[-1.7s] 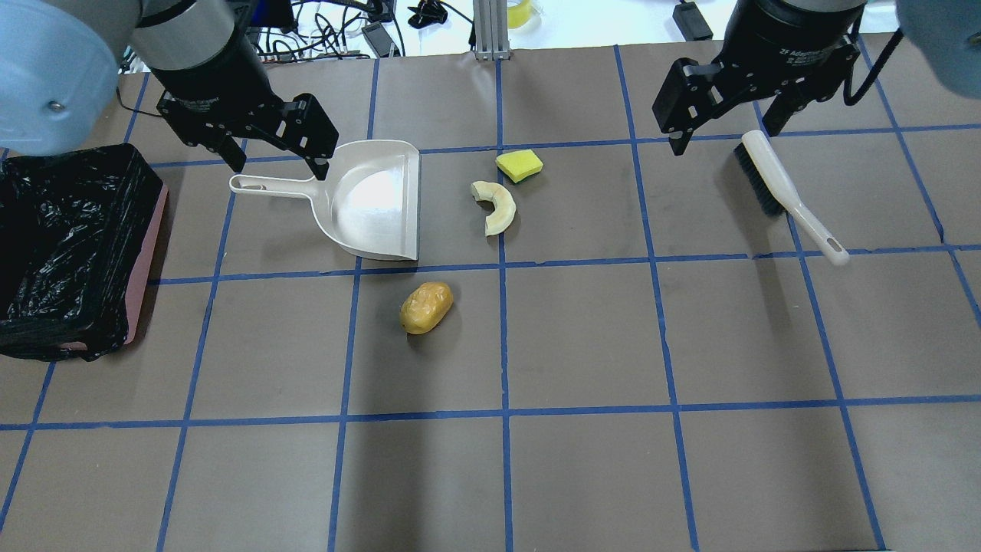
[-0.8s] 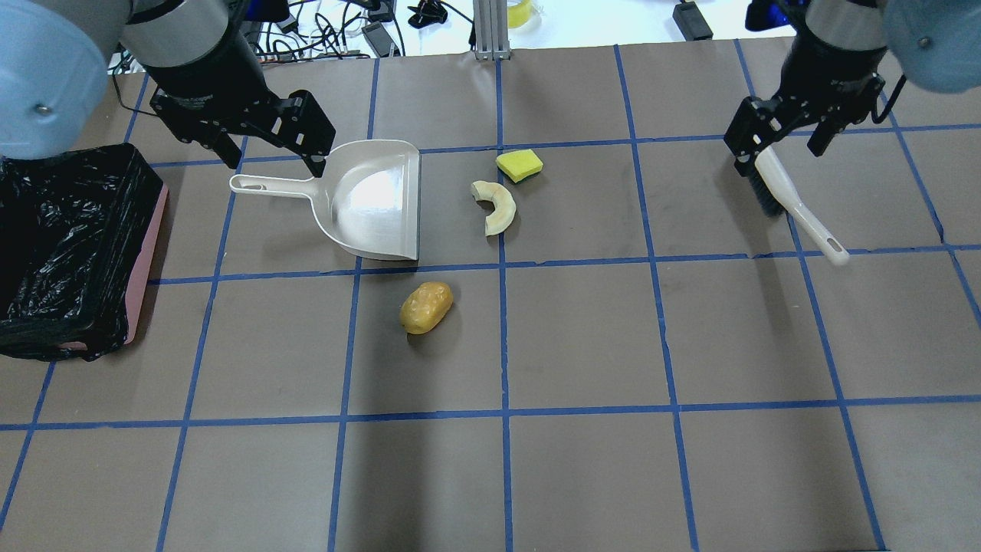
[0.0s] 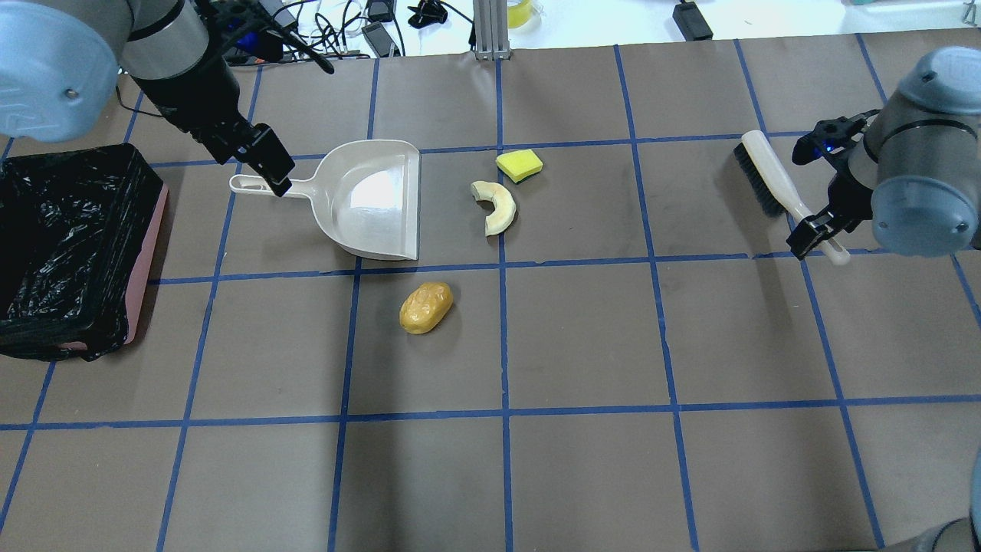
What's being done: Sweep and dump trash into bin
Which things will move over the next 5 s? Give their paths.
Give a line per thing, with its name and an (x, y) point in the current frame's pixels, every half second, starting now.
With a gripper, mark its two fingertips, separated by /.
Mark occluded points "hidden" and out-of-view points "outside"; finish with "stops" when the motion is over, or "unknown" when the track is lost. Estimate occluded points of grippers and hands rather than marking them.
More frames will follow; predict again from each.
beige dustpan: (356, 198) (356, 198) (356, 198) (356, 198) (356, 198) (356, 198) (356, 198) (356, 198) (343, 215) (329, 234) (320, 268)
white brush with black bristles: (785, 192) (765, 185) (746, 178) (713, 175) (620, 191) (529, 206) (446, 216) (369, 224) (413, 212) (464, 200) (505, 238)
yellow sponge piece: (520, 164) (520, 164) (520, 164) (520, 164) (520, 164) (489, 164) hidden hidden hidden (331, 221) (326, 247)
curved croissant piece: (495, 207) (495, 207) (495, 207) (495, 207) (495, 207) (479, 209) (418, 211) (341, 212) (329, 231) (320, 251) (311, 285)
robot's left gripper: (231, 162)/(285, 191) (249, 147)/(273, 190) (244, 141)/(247, 187) (262, 152)/(261, 194) (268, 162)/(267, 203) (270, 171)/(269, 204) (271, 183)/(271, 198) (270, 181)/(270, 196) (262, 182)/(261, 197) (240, 215)/(237, 232) (221, 254)/(216, 271)
robot's right gripper: (797, 253)/(844, 228) (804, 255)/(837, 237) (815, 243)/(830, 236) (732, 224)/(749, 220) (631, 237)/(648, 232) (548, 265)/(564, 261) (449, 280)/(465, 277) (373, 279)/(390, 277) (394, 256)/(412, 253) (476, 251)/(496, 249) (534, 314)/(555, 314)

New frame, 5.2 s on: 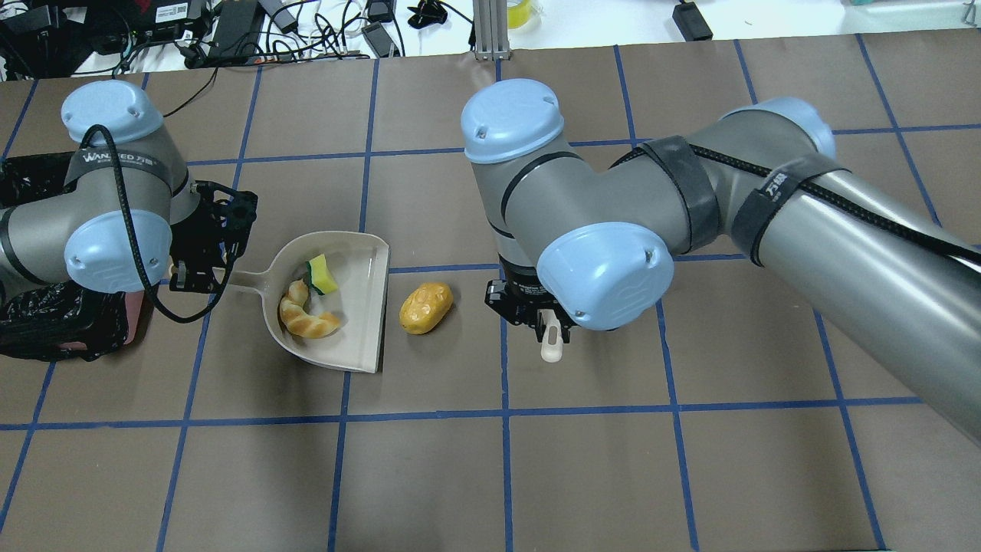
white brush with black bristles: (532, 281) (487, 334) (485, 337) (356, 330) (353, 321) (425, 267) (496, 213) (510, 227) (470, 305) (361, 346) (340, 346)
curved croissant piece: (305, 314) (308, 327) (308, 328) (302, 333) hidden hidden (305, 334) (305, 334) (305, 334) hidden hidden
golden potato: (426, 307) (426, 307) (426, 307) hidden hidden hidden (449, 294) hidden hidden hidden hidden
robot's right gripper: (544, 336)/(564, 337) (501, 391)/(521, 392) (436, 404)/(455, 400) (348, 391)/(367, 386) (359, 382)/(377, 376) (423, 330)/(442, 325) (535, 254)/(555, 252) (555, 307)/(574, 304) (452, 404)/(470, 401) (357, 414)/(376, 412) (336, 412)/(355, 410)

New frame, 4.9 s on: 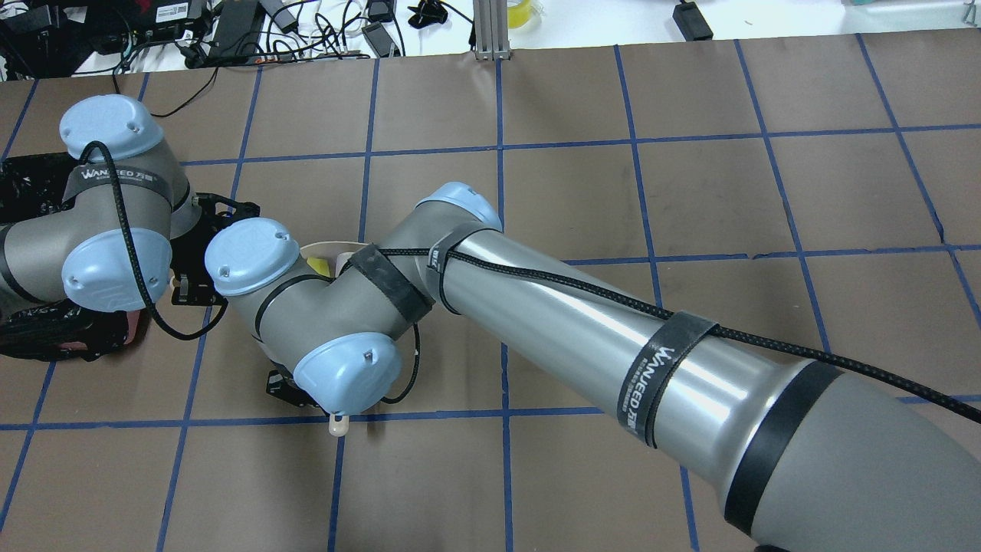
beige dustpan: (316, 310) (308, 302) (303, 287) (274, 263) (226, 234) (76, 226) (11, 242) hidden hidden (16, 214) (77, 181)
white brush with black bristles: (337, 347) (356, 340) (384, 312) (482, 238) (601, 168) (736, 157) (784, 175) (789, 188) (787, 195) stops
yellow sponge piece: (317, 273) (317, 267) hidden hidden (223, 209) (75, 200) hidden hidden hidden (60, 261) (60, 261)
curved croissant piece: hidden hidden (299, 314) (271, 295) (225, 269) (76, 267) hidden hidden hidden (77, 282) (77, 282)
golden potato: hidden hidden hidden hidden (241, 233) (97, 221) hidden hidden hidden hidden hidden
robot's left gripper: (222, 284)/(218, 303) (222, 282)/(218, 300) (215, 278)/(213, 296) (189, 264)/(188, 282) (103, 244)/(103, 262) outside outside outside outside outside outside
robot's right gripper: (335, 412)/(353, 410) (357, 410)/(375, 408) (377, 392)/(396, 389) (473, 289)/(492, 288) (616, 226)/(635, 225) (752, 217)/(771, 215) (813, 236)/(831, 233) (809, 253)/(827, 251) (807, 255)/(826, 252) (802, 231)/(862, 221) (823, 181)/(896, 171)

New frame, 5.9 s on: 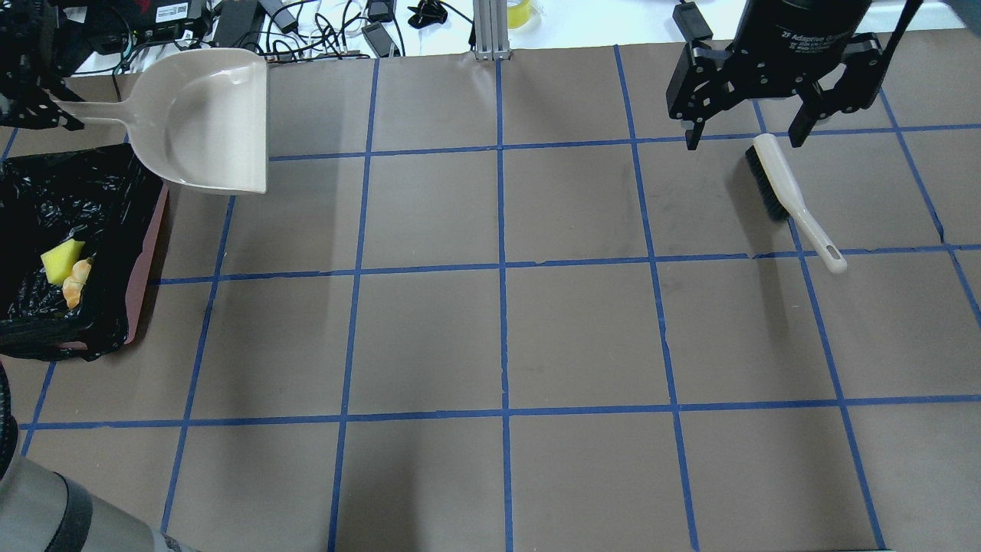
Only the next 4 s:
beige dustpan: (189, 120) (266, 122) (333, 163) (358, 182) (364, 186) stops
robot's left gripper: (76, 109)/(74, 129) (193, 132)/(193, 148) (258, 163)/(258, 178) (278, 176)/(276, 191) (281, 166)/(279, 197) (276, 148)/(277, 189) (249, 131)/(262, 170) (213, 129)/(250, 161) (210, 144)/(274, 160)

